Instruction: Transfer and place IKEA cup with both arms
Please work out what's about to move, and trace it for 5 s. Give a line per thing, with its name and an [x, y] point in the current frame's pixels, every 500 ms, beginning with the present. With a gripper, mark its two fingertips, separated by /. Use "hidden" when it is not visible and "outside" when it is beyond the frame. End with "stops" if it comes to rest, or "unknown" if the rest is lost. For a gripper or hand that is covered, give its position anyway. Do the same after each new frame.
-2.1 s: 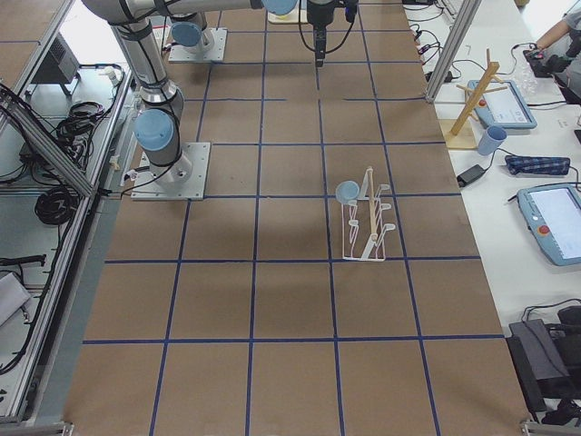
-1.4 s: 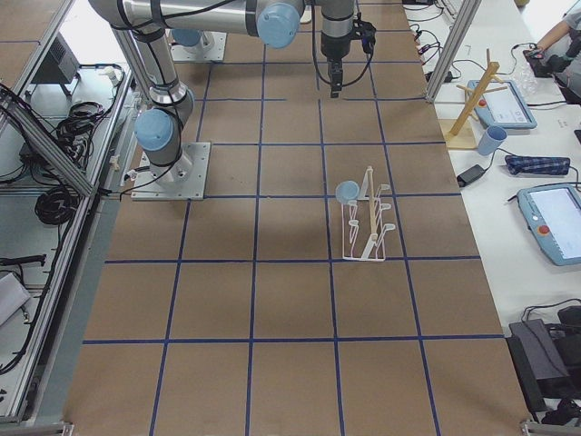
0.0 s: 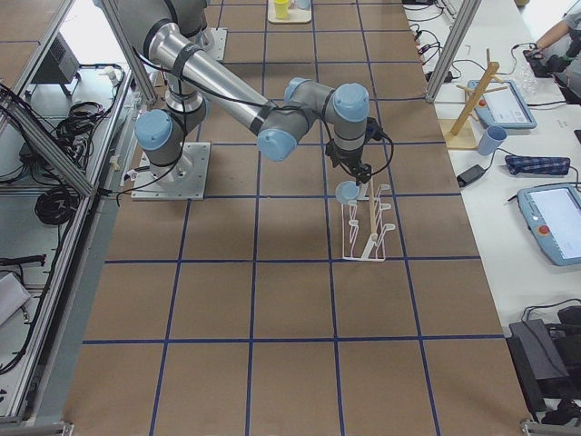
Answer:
light blue cup: [347, 192] [347, 192] [347, 192] [347, 192] [347, 192] [347, 192] [348, 191] [350, 188] [347, 176] hidden hidden
robot's left gripper: outside outside [305, 5]/[308, 5] [305, 14]/[311, 6] [308, 17]/[315, 3] [312, 15]/outside [314, 17]/outside [315, 16]/outside [316, 11]/outside [312, 14]/outside [312, 12]/outside
robot's right gripper: [338, 165]/[359, 182] [338, 175]/[359, 192] [339, 179]/[360, 196] [339, 180]/[360, 197] [339, 181]/[359, 198] [340, 183]/[357, 197] [343, 183]/[358, 196] [344, 182]/[360, 195] [342, 169]/[358, 182] [335, 144]/[352, 157] [328, 96]/[347, 108]

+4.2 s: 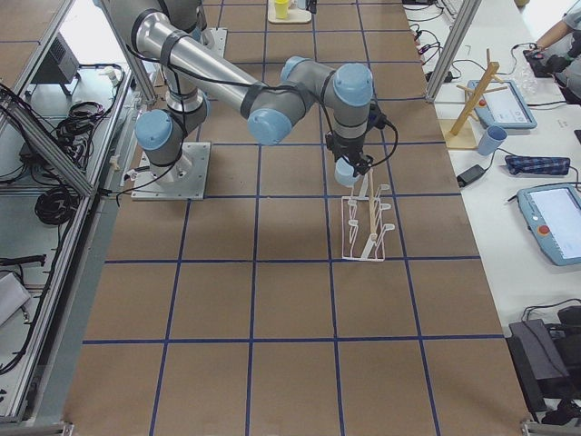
robot's left gripper: [315, 12]/outside [312, 14]/outside [313, 11]/outside [316, 5]/outside [318, 5]/outside outside outside [310, 1]/outside outside stops
robot's right gripper: [340, 162]/[356, 175] [332, 127]/[350, 140] [326, 78]/[345, 88] [319, 29]/[339, 36] [311, 4]/[331, 9] outside/[328, 5] outside/[328, 2] outside/[327, 0] outside/[327, 0] outside outside

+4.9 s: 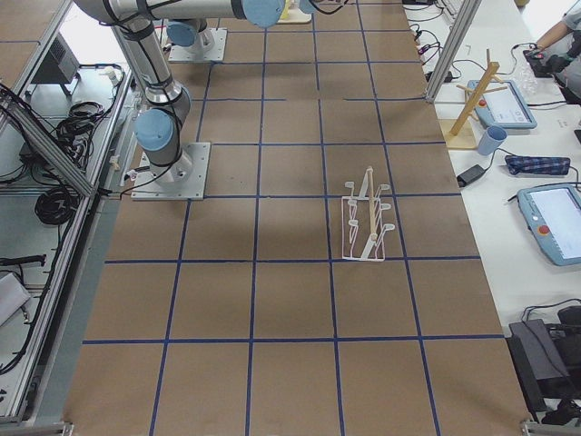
robot's left gripper: outside outside outside outside [338, 4]/[338, 4] [322, 5]/[323, 5] outside outside [304, 3]/[304, 3] [304, 7]/[303, 7] [303, 8]/[303, 9]
robot's right gripper: outside outside/[329, 1] [305, 15]/[333, 23] [308, 47]/[333, 61] [320, 60]/[334, 79] [330, 58]/[335, 76] stops

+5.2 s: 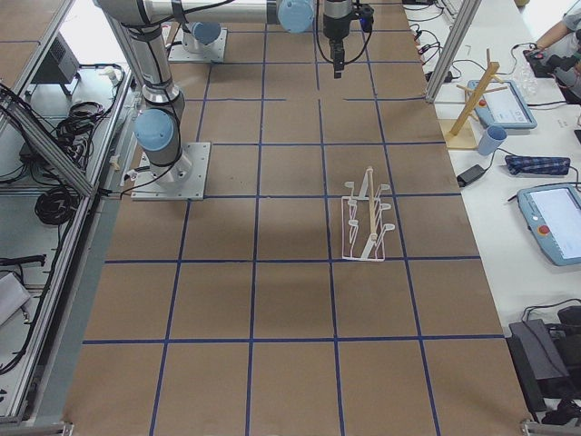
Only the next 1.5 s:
robot's left gripper: [304, 6]/[302, 9] outside/[304, 2] outside outside

